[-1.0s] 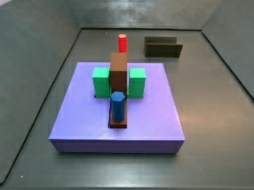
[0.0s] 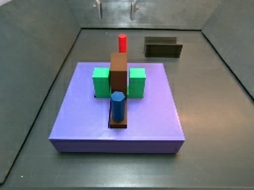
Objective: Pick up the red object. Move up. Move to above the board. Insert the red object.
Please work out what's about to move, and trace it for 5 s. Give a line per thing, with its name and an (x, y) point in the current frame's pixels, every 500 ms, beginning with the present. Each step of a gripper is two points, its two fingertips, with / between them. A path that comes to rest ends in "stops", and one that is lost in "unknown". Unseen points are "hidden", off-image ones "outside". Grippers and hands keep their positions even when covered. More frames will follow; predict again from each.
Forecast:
red peg: (123, 51) (123, 51) (123, 51) (122, 51) (122, 52) (122, 49) (123, 49) (123, 30) (121, 0) hidden hidden
gripper: (131, 19)/(101, 18) (139, 30)/(110, 29) (137, 41)/(109, 39) (131, 47)/(114, 45) (128, 48)/(115, 47) (129, 45)/(117, 44) (128, 46)/(116, 45) (129, 30)/(115, 29) outside outside outside

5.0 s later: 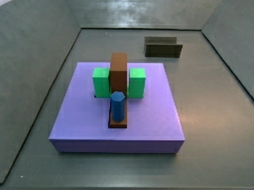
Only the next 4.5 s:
red peg: hidden hidden hidden (121, 3) (120, 19) (119, 31) (117, 42) (117, 52) (120, 58) (118, 64)
gripper: outside outside outside outside (129, 11)/(110, 10) (126, 37)/(109, 37) (128, 43)/(112, 44) (124, 47)/(108, 47) (128, 55)/(113, 55) (127, 61)/(111, 61)

